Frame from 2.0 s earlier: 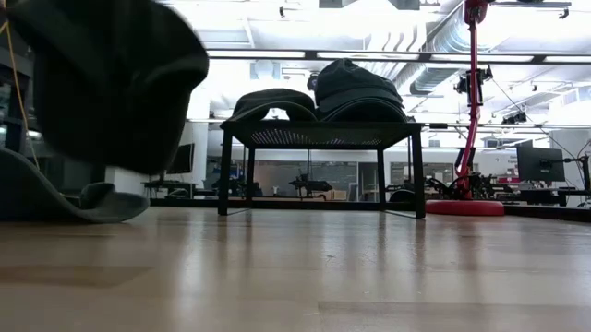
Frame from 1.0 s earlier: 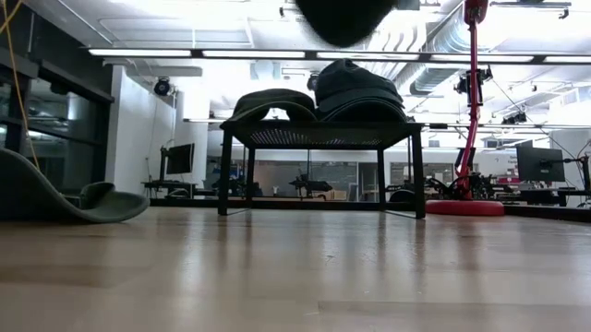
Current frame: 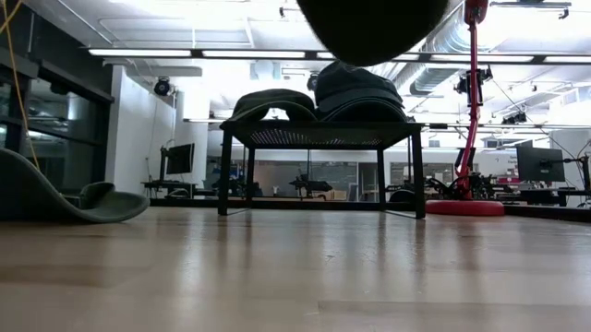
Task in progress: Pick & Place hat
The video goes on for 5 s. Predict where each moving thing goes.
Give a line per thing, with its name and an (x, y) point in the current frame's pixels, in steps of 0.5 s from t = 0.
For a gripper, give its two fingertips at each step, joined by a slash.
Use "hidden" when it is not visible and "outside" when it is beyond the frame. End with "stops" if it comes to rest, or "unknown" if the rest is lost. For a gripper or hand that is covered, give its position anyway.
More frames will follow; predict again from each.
dark green baseball cap: (371, 22) (371, 30) (346, 18) (358, 24) (370, 32) (382, 43) (394, 53) (401, 56) (398, 47) (395, 37) (391, 34)

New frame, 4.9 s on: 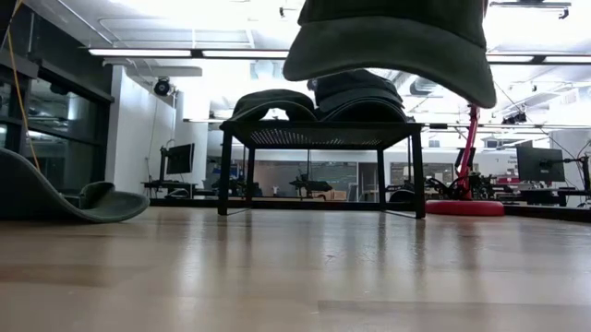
dark green baseball cap: (392, 35) (384, 31) (384, 22) (381, 26) (379, 30) (372, 30) (345, 18) (347, 6) (275, 6) (277, 17) (279, 28)

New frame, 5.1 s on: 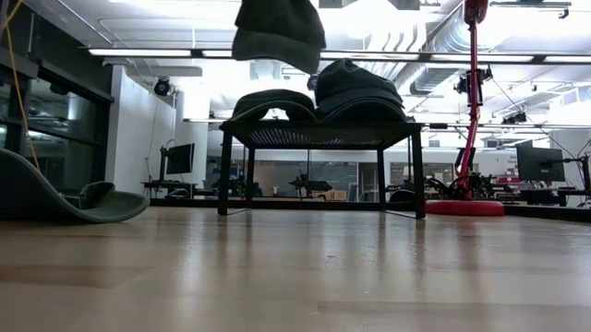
dark green baseball cap: (280, 30) (279, 24) (292, 17) (349, 7) (326, 2) (286, 6) (269, 24) (261, 41) (268, 54) (272, 61) (271, 63)
left gripper: outside outside outside outside outside outside outside (266, 0)/(266, 5) (276, 10)/(275, 16) (281, 19)/(280, 25) (279, 22)/(279, 27)

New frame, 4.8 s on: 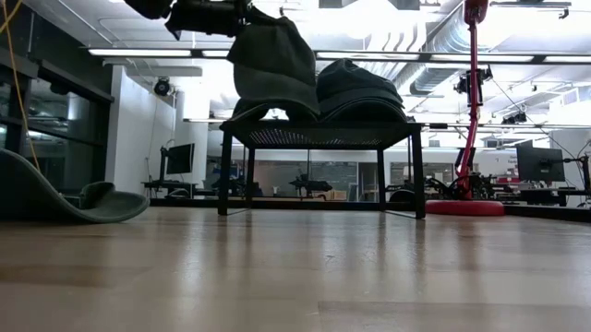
dark green baseball cap: (273, 63) (268, 64) (267, 65) (267, 68) (268, 73) (268, 77) stops
left gripper: (282, 21)/(281, 27) (276, 23)/(275, 29) (275, 24)/(275, 30) (276, 29)/(273, 37) (277, 34)/(270, 54) (246, 43)/(240, 61) (192, 55)/(194, 59) (138, 66)/(148, 57) (55, 96)/(30, 84) (35, 149)/(4, 139) (25, 176)/(4, 170)

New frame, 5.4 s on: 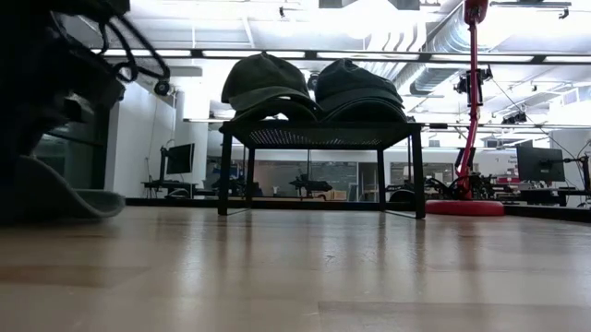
gray-green baseball cap: (46, 193) (127, 94) hidden hidden hidden hidden hidden hidden hidden hidden hidden

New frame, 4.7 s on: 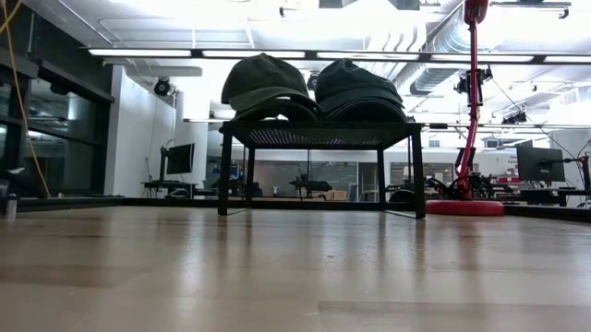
gray-green baseball cap: hidden hidden hidden hidden hidden hidden hidden (395, 3) (381, 3) (363, 3) (345, 4)

